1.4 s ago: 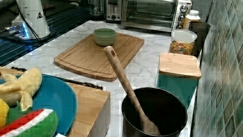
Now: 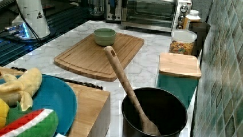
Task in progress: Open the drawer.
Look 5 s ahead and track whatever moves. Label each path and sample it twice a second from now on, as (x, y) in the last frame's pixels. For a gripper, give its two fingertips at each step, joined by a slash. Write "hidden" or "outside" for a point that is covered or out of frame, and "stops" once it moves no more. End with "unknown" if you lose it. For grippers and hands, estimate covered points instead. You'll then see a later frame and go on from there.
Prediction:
wooden drawer with black handle: (33, 107) (33, 107) (33, 107) (33, 107) (33, 107) (33, 107) (33, 107) (34, 107) (35, 106) (39, 101) (58, 81)
black robot gripper: (113, 13)/(125, 8) (98, 29)/(110, 22) (86, 45)/(101, 36) (74, 58)/(90, 48) (60, 69)/(77, 58) (50, 80)/(69, 68) (54, 86)/(73, 74) (56, 88)/(74, 75) (55, 86)/(73, 74) (58, 81)/(75, 70) (74, 67)/(89, 57)

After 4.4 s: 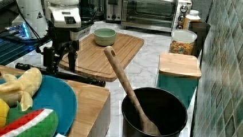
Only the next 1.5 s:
wooden drawer with black handle: (35, 105) (54, 85) (67, 72) (70, 69)
black robot gripper: (55, 84)/(72, 72) (71, 70)/(86, 60) (82, 60)/(95, 51) (85, 57)/(97, 48)

